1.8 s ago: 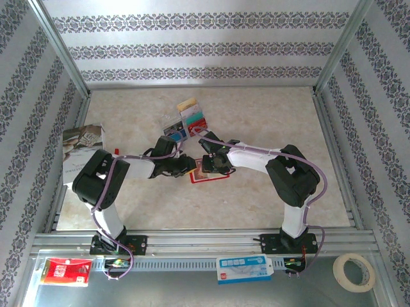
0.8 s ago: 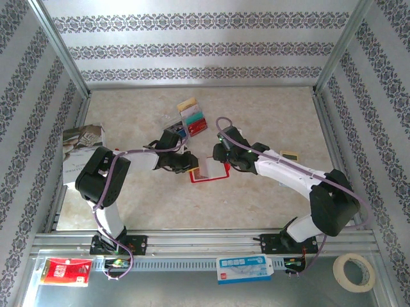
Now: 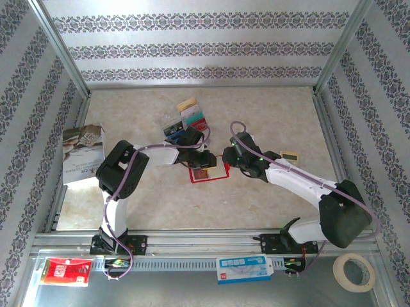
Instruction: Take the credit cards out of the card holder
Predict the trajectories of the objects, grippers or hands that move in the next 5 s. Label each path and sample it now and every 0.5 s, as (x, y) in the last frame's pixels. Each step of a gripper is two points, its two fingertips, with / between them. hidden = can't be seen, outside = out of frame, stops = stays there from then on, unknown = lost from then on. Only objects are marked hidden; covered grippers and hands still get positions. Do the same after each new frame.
robot's left gripper: (214, 166)/(217, 166) (214, 162)/(219, 161) (195, 157)/(200, 155) (193, 161)/(194, 160) (194, 165)/(195, 165) (193, 166)/(195, 165) (193, 166)/(195, 165) (193, 166)/(195, 165) (193, 166)/(195, 165) (193, 165)/(197, 163) (195, 163)/(198, 162)
robot's right gripper: (226, 155)/(235, 157) (227, 154)/(235, 156) (211, 154)/(220, 155) (203, 161)/(207, 162) (205, 165)/(207, 165) (204, 163)/(207, 164) (204, 163)/(206, 164) (204, 163)/(207, 164) (204, 163)/(205, 164) (208, 164)/(208, 164) (209, 163)/(209, 163)

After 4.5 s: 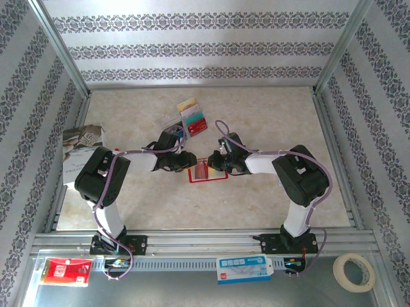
red credit card: (201, 169) (202, 169) (202, 168) (207, 166) (210, 157) (209, 145) (208, 132) (205, 134) (203, 135) (198, 122) (194, 114)
robot's left gripper: (193, 165)/(197, 163) (195, 163)/(199, 162) (196, 166)/(198, 165) (196, 166)/(199, 165) (190, 157)/(198, 155) (194, 145)/(201, 140) (202, 139)/(204, 136) (203, 137)/(203, 137) (199, 142)/(199, 142) (195, 126)/(195, 126) (191, 115)/(191, 115)
robot's right gripper: (208, 164)/(208, 164) (209, 163)/(209, 163) (206, 162)/(209, 164) (207, 162)/(207, 162) (219, 147)/(219, 148) (217, 131)/(217, 131) (215, 127)/(215, 127) (216, 127)/(216, 128) (220, 136)/(224, 143) (230, 136)/(242, 148) (237, 140)/(249, 153)

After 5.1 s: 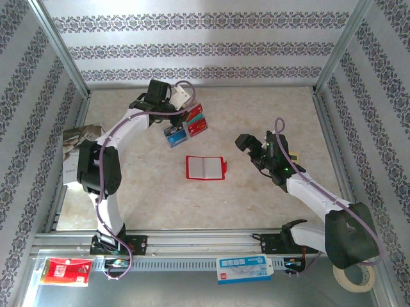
red credit card: (193, 113) (196, 122) (197, 123) (197, 122) (197, 126) stops
robot's left gripper: (190, 114)/(190, 114) (191, 120)/(191, 120) (192, 122)/(192, 122) (193, 120)/(194, 121) (192, 120)/(194, 123) (182, 107)/(189, 113) (151, 139)/(169, 138) (145, 144)/(162, 140) (146, 146)/(162, 140) (146, 146)/(163, 140) (131, 131)/(150, 125)
robot's right gripper: (237, 140)/(249, 153) (237, 141)/(249, 153) (236, 141)/(248, 153) (236, 142)/(248, 154) (237, 142)/(248, 154) (229, 145)/(242, 155) (195, 159)/(213, 160) (189, 167)/(205, 165) (193, 169)/(204, 166) (199, 167)/(204, 166) (193, 148)/(211, 146)

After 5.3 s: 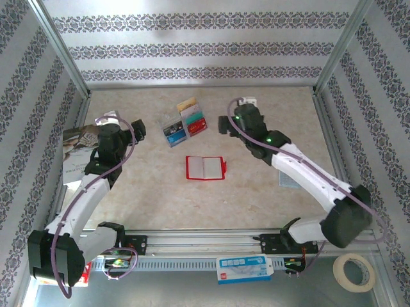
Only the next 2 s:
robot's left gripper: (115, 128)/(138, 121) (108, 150)/(131, 144) (120, 147)/(142, 146) (123, 141)/(144, 141) (124, 140)/(145, 141)
robot's right gripper: (223, 120)/(248, 119) (272, 139)/(296, 143) (277, 145)/(300, 149) (267, 144)/(289, 145) (269, 141)/(291, 143)

